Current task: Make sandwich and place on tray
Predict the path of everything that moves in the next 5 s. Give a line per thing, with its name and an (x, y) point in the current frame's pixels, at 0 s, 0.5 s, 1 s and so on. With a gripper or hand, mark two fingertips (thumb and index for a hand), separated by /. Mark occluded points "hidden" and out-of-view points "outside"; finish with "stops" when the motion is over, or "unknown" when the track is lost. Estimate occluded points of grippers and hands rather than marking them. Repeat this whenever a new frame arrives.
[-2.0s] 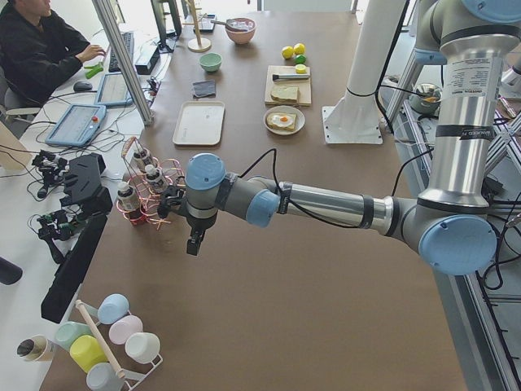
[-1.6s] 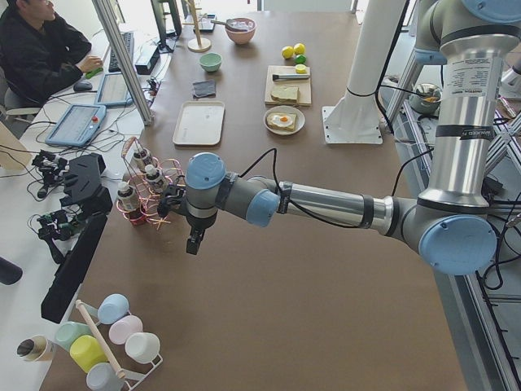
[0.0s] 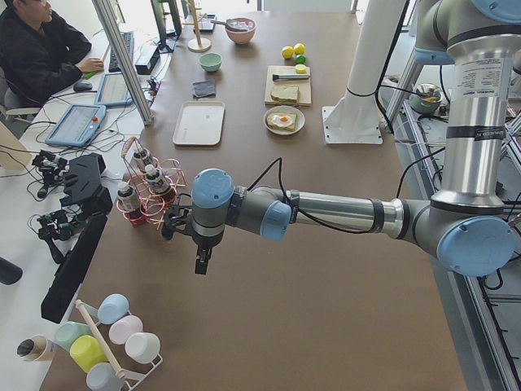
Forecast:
robot's left gripper: (202, 269)/(208, 240) (201, 267)/(208, 238) (200, 265)/(207, 236) (200, 264)/(207, 235) (200, 264)/(207, 236) (199, 262)/(206, 234) (193, 238)/(200, 211) (208, 198)/(212, 175) (223, 171)/(224, 150) (239, 155)/(240, 135) (254, 152)/(254, 133)
robot's right gripper: (251, 6)/(251, 0) (251, 6)/(250, 0) (251, 6)/(251, 0) (251, 6)/(251, 0) (251, 6)/(251, 0) (250, 5)/outside (245, 7)/(243, 2) (234, 17)/(232, 12) (230, 40)/(230, 37) (244, 56)/(245, 54) (260, 73)/(260, 70)

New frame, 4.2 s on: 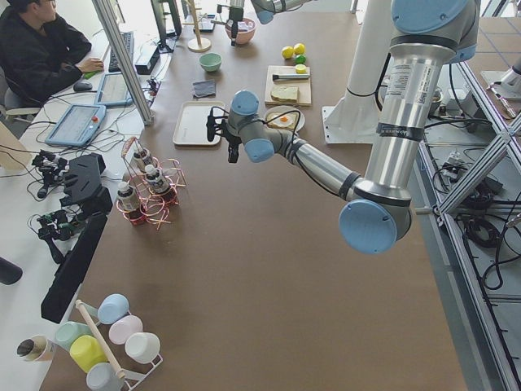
robot's left gripper: (229, 163)/(229, 142) (245, 153)/(245, 134) (256, 152)/(256, 133) (256, 151)/(256, 133) (255, 152)/(255, 133) (255, 152)/(255, 133) (254, 153)/(254, 134) (254, 155)/(254, 136) stops
robot's right gripper: (234, 47)/(234, 44) (251, 63)/(252, 60) (264, 78)/(265, 75) (274, 83)/(274, 79) (282, 87)/(282, 83) (286, 90)/(285, 86) (285, 91)/(285, 87) (286, 93)/(286, 92) (285, 90)/(285, 89) (282, 86)/(282, 85) (279, 94)/(279, 94)

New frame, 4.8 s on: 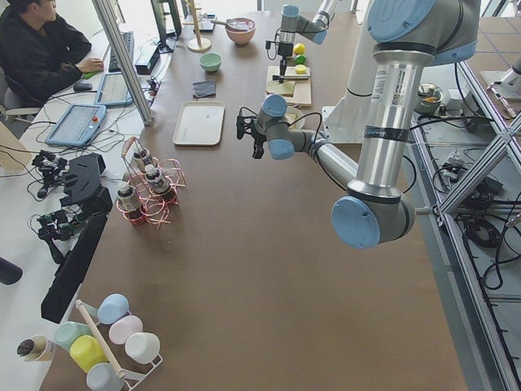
plain bread slice: (280, 88) (281, 96) (281, 105) (282, 112) hidden hidden (280, 115) (280, 115) (280, 115) (280, 114) (278, 110)
robot's left gripper: (254, 157)/(254, 138) (255, 158)/(255, 139) (255, 158)/(255, 139) (256, 158)/(255, 139) (260, 154)/(260, 135) (274, 146)/(274, 128) (287, 140)/(287, 125) (288, 139)/(287, 129) (287, 137)/(286, 131) (286, 136)/(285, 133) (284, 134)/(284, 133)
robot's right gripper: (280, 89)/(280, 89) (281, 101)/(281, 101) (282, 109)/(282, 109) (280, 110)/(280, 110) (273, 104)/(273, 101) (263, 89)/(265, 86) (260, 85)/(262, 82) stops

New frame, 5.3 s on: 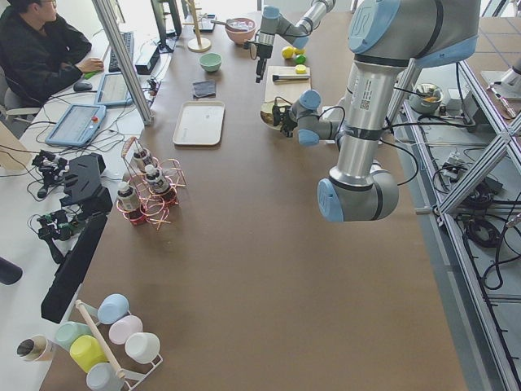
plain bread slice: (277, 108) (263, 109) (233, 105) (210, 106) (196, 109) (195, 116) (195, 116) (195, 116) hidden (195, 116) (195, 116)
round white plate: (280, 115) (266, 115) (236, 110) (214, 112) (200, 116) (199, 121) stops
bread slice with fried egg: (278, 116) (264, 116) (234, 111) (212, 113) (198, 117) (198, 123) (198, 123) (199, 123) hidden hidden hidden
robot's left gripper: (281, 132)/(281, 131) (268, 131)/(268, 131) (243, 126)/(243, 126) (219, 125)/(219, 124) (210, 132)/(210, 132) (210, 135)/(209, 132) (208, 133)/(203, 120) (210, 145)/(205, 127) (200, 156)/(201, 139) (188, 203)/(195, 182) (210, 250)/(216, 222)
robot's right gripper: (259, 85)/(262, 82) (263, 79)/(266, 76) (266, 74)/(268, 72) (265, 73)/(268, 71) (263, 73)/(265, 71) (262, 72)/(265, 70) (261, 71)/(264, 69) (253, 62)/(256, 59) (244, 38)/(245, 30) (247, 13)/(246, 4) (251, 11)/(251, 5)

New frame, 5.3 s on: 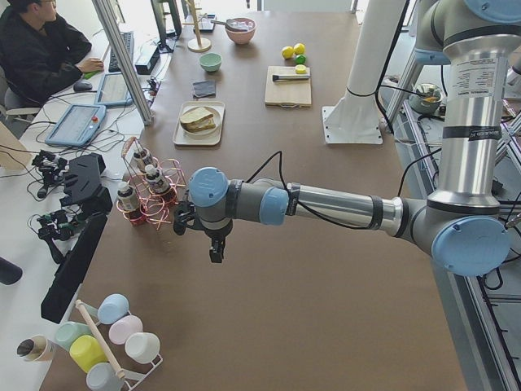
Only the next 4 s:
human hand: (99, 64)/(103, 64) (99, 64)/(103, 64) (98, 65)/(103, 66) (96, 68)/(102, 69) (94, 70)/(101, 72) (98, 60)/(103, 59) (101, 52)/(106, 50) (104, 49)/(109, 45) (105, 48)/(110, 45)

